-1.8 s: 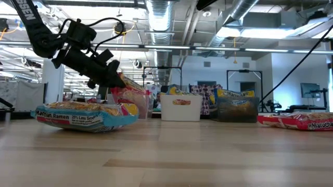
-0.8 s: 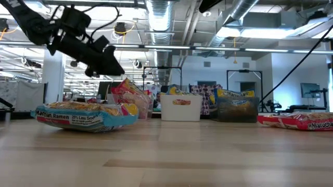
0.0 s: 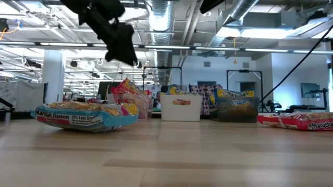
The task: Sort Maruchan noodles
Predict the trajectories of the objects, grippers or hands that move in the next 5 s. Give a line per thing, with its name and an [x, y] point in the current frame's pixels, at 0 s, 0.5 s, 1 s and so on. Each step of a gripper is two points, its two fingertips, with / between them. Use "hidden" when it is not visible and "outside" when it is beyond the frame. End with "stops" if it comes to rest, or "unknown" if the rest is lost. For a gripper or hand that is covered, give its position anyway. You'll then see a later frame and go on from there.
robot's left gripper: [134, 64]/[137, 61] [130, 92]/[133, 90] [126, 100]/[130, 97] [123, 101]/[126, 99] [129, 84]/[131, 82] [119, 51]/[122, 47] [88, 33]/[91, 27] [86, 38]/[89, 31] [92, 37]/[94, 30] stops
robot's right gripper: [201, 11]/[202, 13] [203, 14]/[204, 16] [204, 18]/[204, 20] [204, 18]/[204, 20] [209, 22]/[209, 22] [235, 47]/[234, 46] [217, 51]/[217, 56] [186, 37]/[186, 44] [151, 10]/[154, 22] [120, 33]/[126, 43] [117, 71]/[125, 78]

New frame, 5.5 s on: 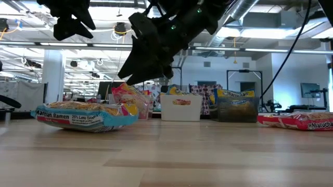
light blue less-sodium ramen packet: [85, 116] [89, 116] [92, 116] [97, 116] [115, 111] [151, 95] [165, 88] [177, 82] [185, 77] [181, 90] [181, 90]
robot's right gripper: [120, 75]/[128, 83] [114, 91]/[124, 97] [113, 109]/[124, 115] [124, 116]/[125, 117] [137, 90]/[137, 90] [160, 78]/[160, 78] [170, 82]/[170, 82] [180, 63]/[180, 63] [185, 64]/[185, 64] [181, 76]/[181, 76] [184, 78]/[185, 76]

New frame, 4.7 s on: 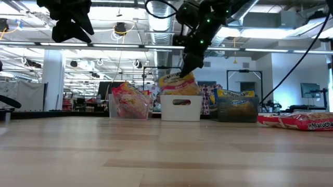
robot's right gripper: [180, 76]/[180, 76] [187, 74]/[188, 71] [191, 73]/[193, 74] [190, 92]/[192, 92] [194, 95]/[196, 95] [188, 69]/[191, 69] [184, 75]/[188, 75] [180, 82]/[184, 82] [180, 81]/[184, 82] [189, 71]/[192, 71] [217, 74]/[218, 75]

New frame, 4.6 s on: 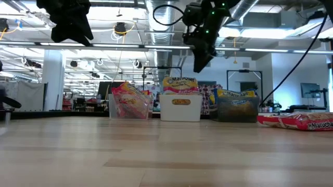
red ramen packet: [301, 121] [301, 121] [301, 121] [301, 121] [301, 121] [301, 121] [301, 121] [299, 118] [277, 107] [237, 73] [187, 60]
robot's left gripper: [90, 44]/[93, 39] [89, 45]/[91, 40] [89, 45]/[91, 39] [89, 44]/[91, 38] [88, 43]/[90, 36] [88, 43]/[90, 36] [88, 42]/[90, 36] [88, 43]/[90, 36] [88, 43]/[90, 36] [92, 41]/[94, 32] [100, 35]/[105, 22]
robot's right gripper: [193, 71]/[197, 72] [223, 74]/[224, 75] [263, 68]/[264, 70] [293, 65]/[291, 68] [304, 74]/[299, 75] [326, 92]/[318, 91] [326, 119]/[320, 116] [324, 124]/[323, 122] [291, 104]/[291, 104] [248, 68]/[248, 68] [201, 63]/[201, 63]

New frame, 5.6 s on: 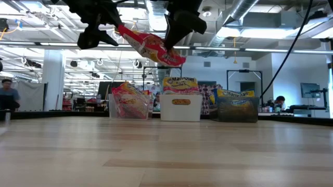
red ramen packet: [151, 47] [148, 45] [145, 43] [142, 41] [142, 42] [142, 46] [135, 54] [131, 57] [129, 66] [129, 79] [128, 91]
robot's left gripper: [118, 44]/[124, 31] [133, 44]/[139, 30] [136, 41]/[141, 26] [138, 39]/[140, 31] [137, 39]/[138, 32] [135, 44]/[137, 38] [130, 54]/[131, 52] [127, 46]/[127, 46] [129, 61]/[128, 60] [130, 71]/[128, 70] [129, 81]/[128, 80]
robot's right gripper: [166, 50]/[166, 50] [163, 48]/[163, 47] [156, 42]/[156, 42] [156, 42]/[156, 41] [158, 44]/[157, 41] [165, 49]/[164, 43] [189, 46]/[189, 42] [191, 47]/[191, 43] [191, 55]/[192, 51] [194, 57]/[195, 53] [194, 57]/[196, 53]

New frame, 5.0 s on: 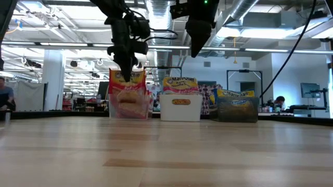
red ramen packet: [128, 91] [129, 97] [130, 99] stops
robot's left gripper: [129, 81]/[128, 80] [130, 88]/[129, 87] [130, 92]/[129, 91] [127, 91]/[126, 90] [123, 73]/[123, 68] [104, 43]/[104, 32] [63, 32]/[66, 17] [44, 30]/[43, 11] [23, 9]/outside outside outside
robot's right gripper: [194, 57]/[196, 53] [195, 58]/[196, 54] [195, 58]/[196, 54] [195, 58]/[196, 54] [209, 63]/[209, 58] [243, 87]/[241, 81] [257, 89]/[254, 84] [268, 90]/[263, 88] [267, 75]/[261, 82] [266, 56]/[260, 73] [265, 32]/[256, 59]

